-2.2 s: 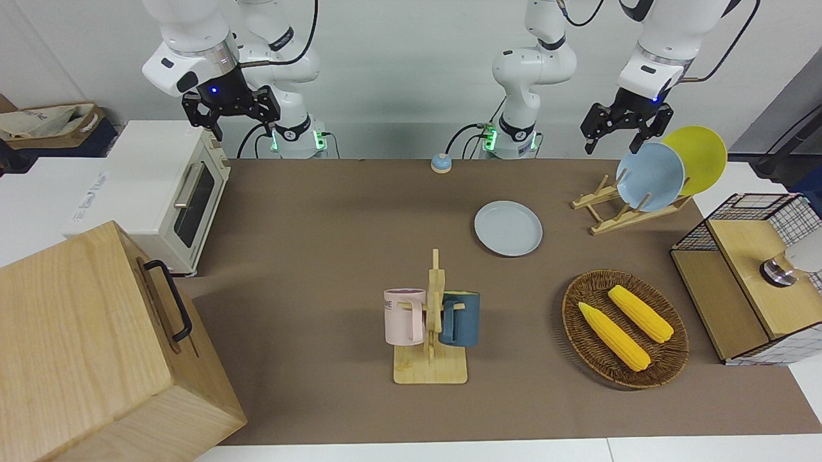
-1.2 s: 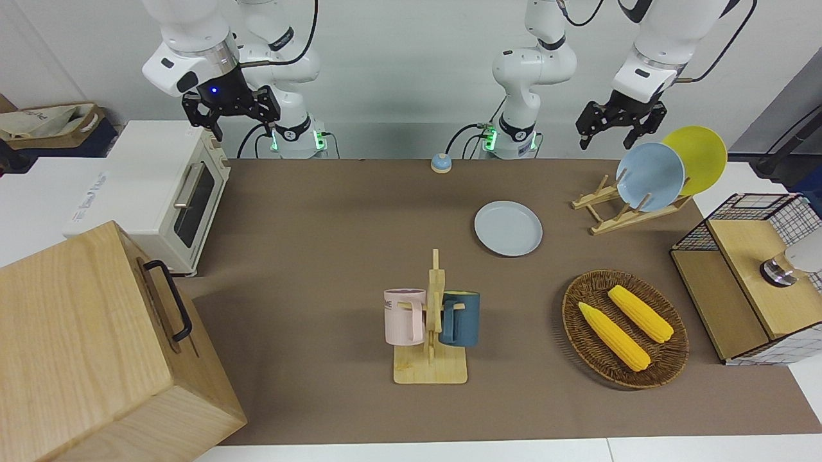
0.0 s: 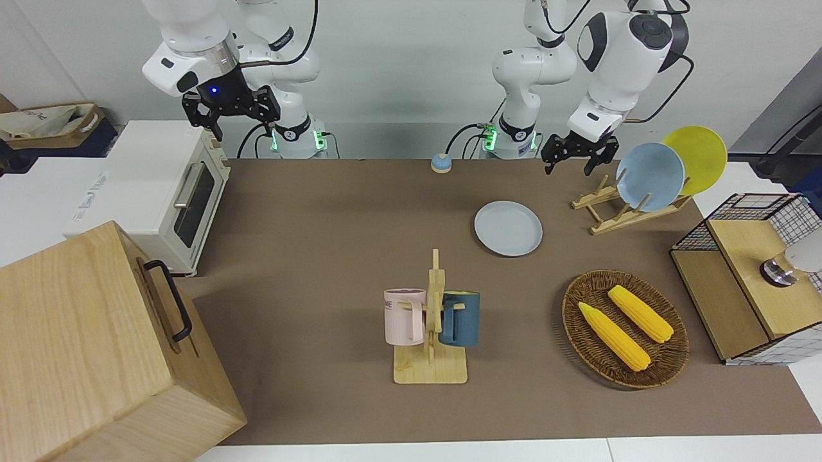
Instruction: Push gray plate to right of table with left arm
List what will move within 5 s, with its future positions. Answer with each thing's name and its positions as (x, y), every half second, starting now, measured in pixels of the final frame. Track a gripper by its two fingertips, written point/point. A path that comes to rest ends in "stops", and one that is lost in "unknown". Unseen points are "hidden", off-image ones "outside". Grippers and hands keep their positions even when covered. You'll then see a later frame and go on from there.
robot's left gripper: (548, 171)/(583, 172) (540, 183)/(575, 184) (537, 193)/(570, 193) (535, 198)/(567, 198) (530, 209)/(561, 209) (523, 219)/(553, 219) (521, 223)/(551, 223) (522, 225)/(547, 225) (530, 227)/(537, 227) (533, 228)/(534, 228) (521, 227)/(521, 227)

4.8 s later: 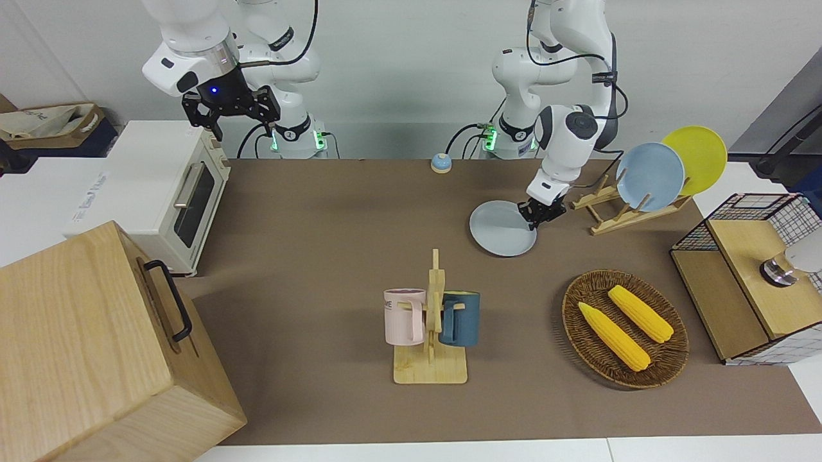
gray plate: (503, 228) (481, 228) (460, 228) (445, 229) (427, 231) (410, 234) (393, 239) (372, 238) (354, 233) (340, 232) (334, 231)
robot's left gripper: (531, 227)/(531, 227) (508, 226)/(508, 226) (488, 224)/(489, 224) (473, 224)/(473, 224) (456, 225)/(456, 225) (439, 229)/(439, 229) (422, 233)/(422, 233) (402, 231)/(402, 231) (383, 227)/(383, 227) (369, 224)/(369, 224) (364, 225)/(365, 225)

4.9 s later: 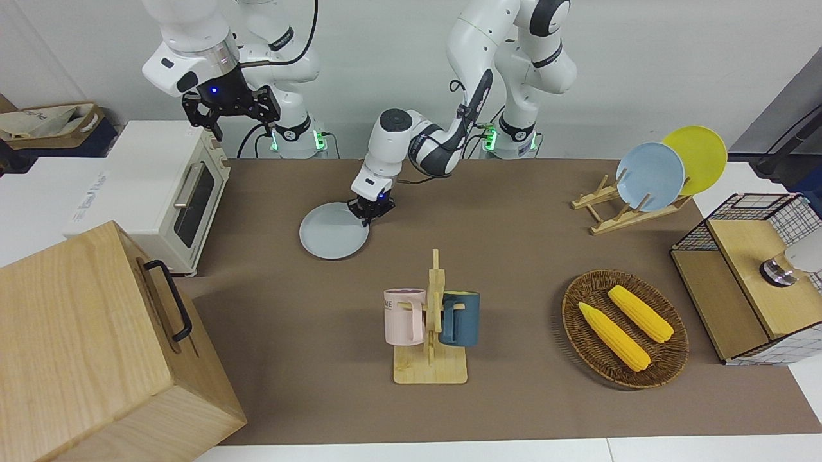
robot's left gripper: (365, 224)/(365, 224) (355, 226)/(373, 225) (352, 227)/(382, 225) (359, 227)/(389, 224) (372, 224)/(404, 221) (393, 221)/(425, 219) (423, 211)/(456, 210) (453, 198)/(488, 197) (488, 190)/(523, 190) (538, 177)/(575, 178) (579, 174)/(616, 175)

